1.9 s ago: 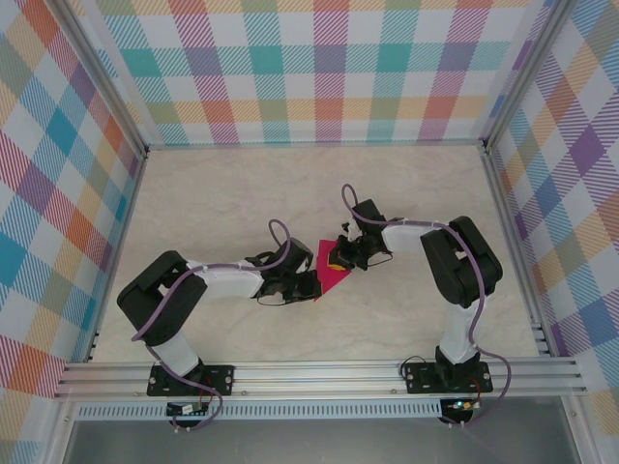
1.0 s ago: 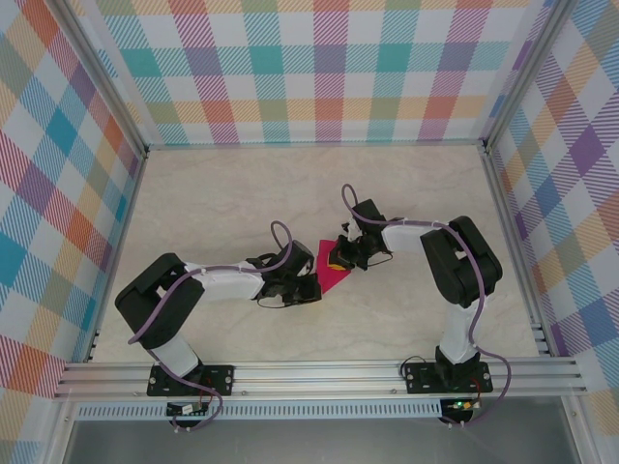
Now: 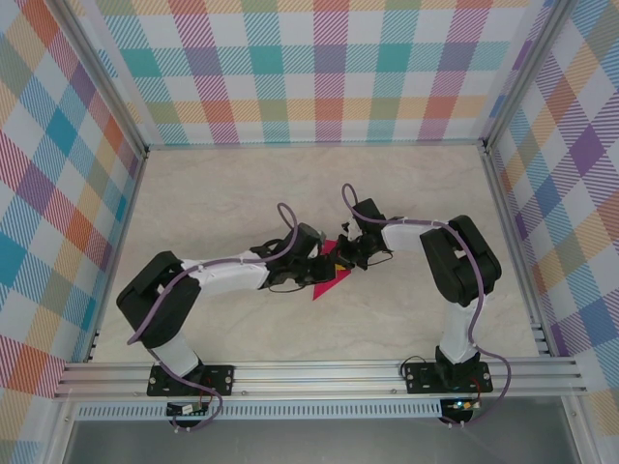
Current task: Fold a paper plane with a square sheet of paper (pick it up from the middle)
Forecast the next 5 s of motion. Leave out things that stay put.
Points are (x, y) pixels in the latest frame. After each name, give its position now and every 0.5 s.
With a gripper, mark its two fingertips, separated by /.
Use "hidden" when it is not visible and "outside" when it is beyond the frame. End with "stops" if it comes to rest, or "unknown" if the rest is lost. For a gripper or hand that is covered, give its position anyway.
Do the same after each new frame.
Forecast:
robot's left gripper: (332, 275)/(334, 275) (331, 279)/(331, 279) (329, 277)/(329, 276) (328, 275)/(329, 275) (326, 282)/(326, 282) (320, 291)/(320, 291) (310, 303)/(310, 303) (318, 284)/(318, 284) stops
robot's right gripper: (329, 266)/(329, 266) (329, 266)/(329, 266) (329, 266)/(329, 266) (329, 266)/(329, 266) (329, 266)/(329, 266) (329, 266)/(330, 266) (330, 266)/(330, 266) (329, 266)/(329, 266) (330, 265)/(330, 265) (322, 276)/(322, 276) (324, 276)/(324, 276)

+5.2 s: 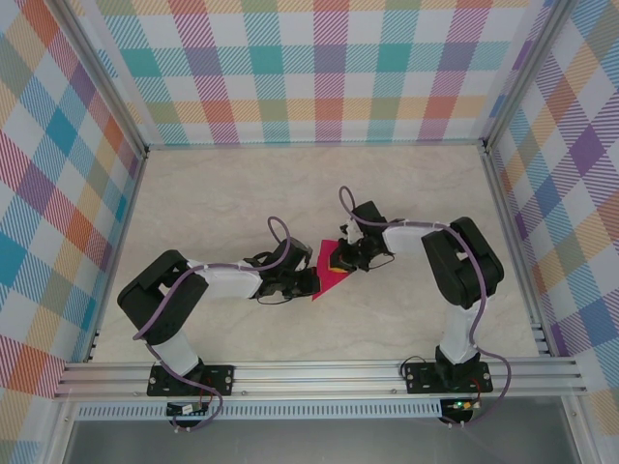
red folded paper sheet: (332, 265) (332, 265) (332, 264) (331, 264) (331, 264) (331, 264) (328, 254) (323, 230) (321, 228) (324, 229) (305, 231)
robot's left gripper: (318, 288)/(318, 288) (318, 288)/(318, 288) (317, 289)/(318, 288) (290, 266)/(311, 260) (276, 275)/(305, 264) (271, 277)/(300, 264) (282, 272)/(304, 256) (300, 252)/(313, 237) (309, 237)/(314, 229) (312, 236)/(314, 232) (310, 236)/(311, 236)
robot's right gripper: (330, 268)/(331, 268) (345, 248)/(345, 248) (359, 232)/(363, 235) (345, 248)/(357, 257) (331, 260)/(342, 267) (326, 257)/(333, 261) (325, 246)/(325, 246) (326, 220)/(326, 221) (324, 219)/(324, 219) (324, 220)/(324, 221) (329, 223)/(334, 231)

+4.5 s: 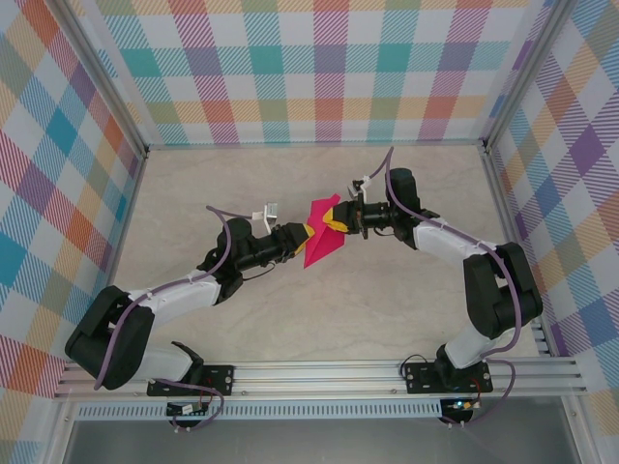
red folded paper sheet: (324, 229) (305, 231) (287, 234) (268, 236) (286, 251) (287, 252) (289, 253) (296, 259) (303, 264) stops
robot's left gripper: (312, 236)/(314, 232) (310, 236)/(311, 236) (279, 230)/(280, 230) (273, 239)/(275, 240) (289, 250)/(309, 255) (241, 253)/(271, 243) (220, 275)/(249, 259) (224, 275)/(253, 258) (239, 274)/(265, 257) (248, 273)/(272, 255) (263, 276)/(285, 259)
robot's right gripper: (324, 220)/(324, 221) (329, 223)/(334, 230) (361, 225)/(385, 235) (384, 238)/(411, 251) (381, 245)/(412, 258) (318, 255)/(346, 260) (274, 258)/(294, 263) (281, 270)/(302, 271) (297, 275)/(317, 271) (301, 274)/(321, 274) (307, 272)/(326, 275)

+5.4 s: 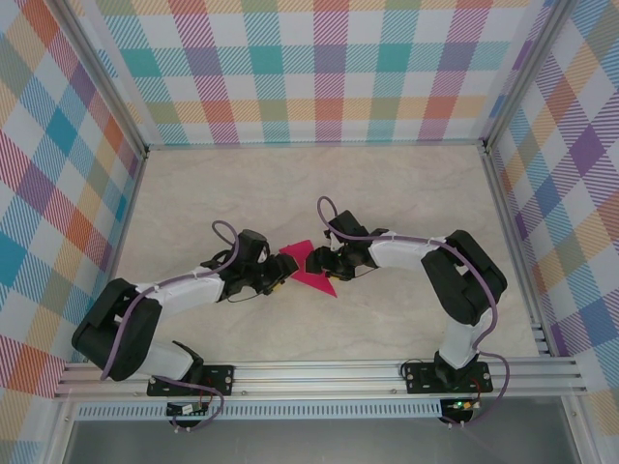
robot's left gripper: (284, 280)/(297, 270) (291, 282)/(299, 276) (295, 277)/(300, 274) (299, 271)/(300, 271) (299, 271)/(300, 270) (300, 269)/(300, 269) (300, 269)/(300, 269) (297, 269)/(300, 267) (273, 255)/(284, 244) (274, 265)/(286, 256) (284, 266)/(294, 259)
robot's right gripper: (308, 271)/(326, 275) (309, 271)/(326, 275) (310, 271)/(326, 275) (312, 268)/(334, 269) (323, 278)/(340, 266) (310, 288)/(322, 271) (307, 280)/(314, 271) (308, 278)/(310, 274) (312, 269)/(314, 268) (311, 273)/(312, 272) (307, 272)/(308, 272)

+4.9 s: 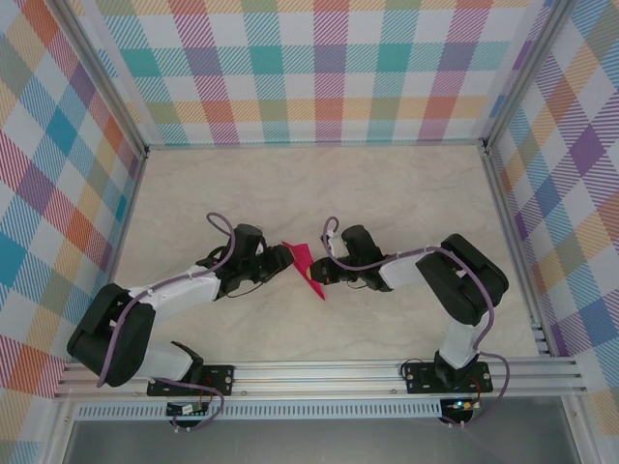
robot's left gripper: (282, 266)/(292, 259) (288, 268)/(297, 263) (294, 266)/(301, 263) (298, 267)/(303, 264) (301, 265)/(305, 263) stops

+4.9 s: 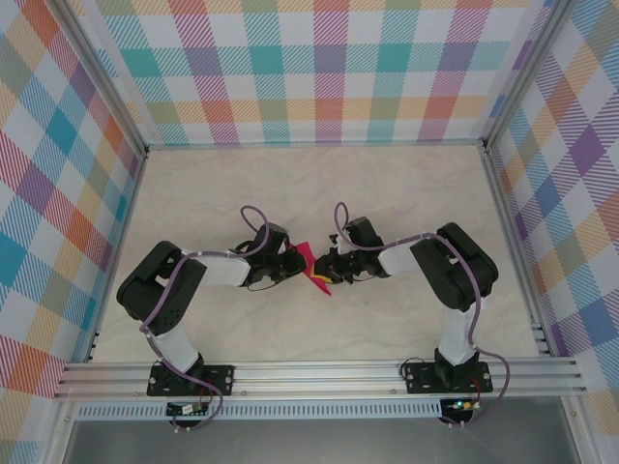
robot's right gripper: (311, 274)/(313, 276) (315, 279)/(317, 280) (319, 284)/(320, 285) (319, 285)/(321, 286) (323, 289)/(326, 289) (325, 289)/(328, 290) (314, 278)/(317, 278) (312, 284)/(316, 284) (316, 286)/(319, 286) stops

